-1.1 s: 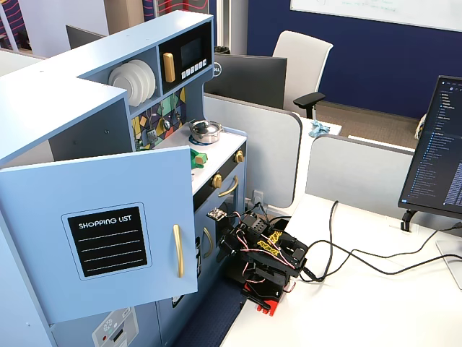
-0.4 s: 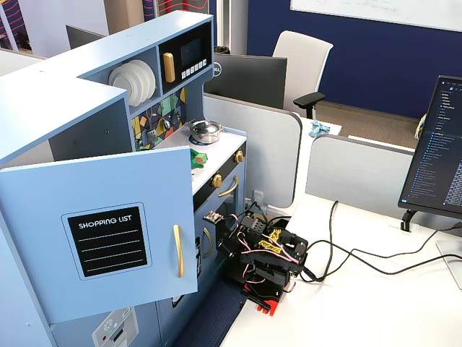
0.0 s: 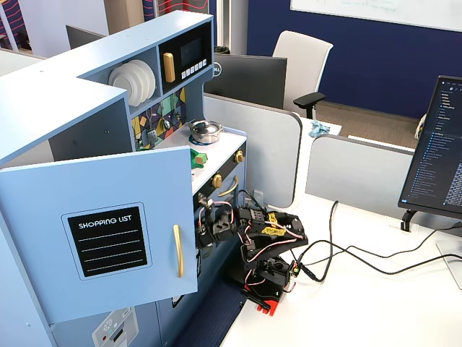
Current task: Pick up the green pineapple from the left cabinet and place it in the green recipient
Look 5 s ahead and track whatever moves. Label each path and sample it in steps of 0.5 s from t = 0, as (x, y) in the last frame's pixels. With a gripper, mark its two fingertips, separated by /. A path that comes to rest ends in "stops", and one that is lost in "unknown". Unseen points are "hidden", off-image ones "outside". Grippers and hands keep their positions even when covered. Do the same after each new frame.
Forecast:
black robot gripper: (185, 252)/(188, 256) (166, 236)/(169, 244) (153, 230)/(157, 248) (144, 233)/(149, 252) (135, 236)/(141, 256) (128, 241)/(132, 257) (129, 247)/(132, 257) (147, 232)/(149, 243) (168, 192)/(168, 203) (168, 158)/(165, 169) (156, 145)/(152, 157)

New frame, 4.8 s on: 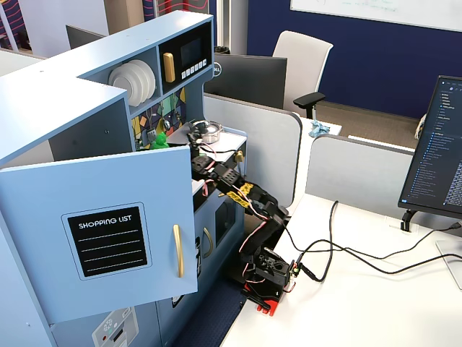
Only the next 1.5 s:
green toy pineapple: (160, 148) (147, 152) hidden hidden
black robot gripper: (160, 147)/(156, 158) (152, 142)/(147, 157) (167, 145)/(162, 161) (199, 225)/(202, 234)

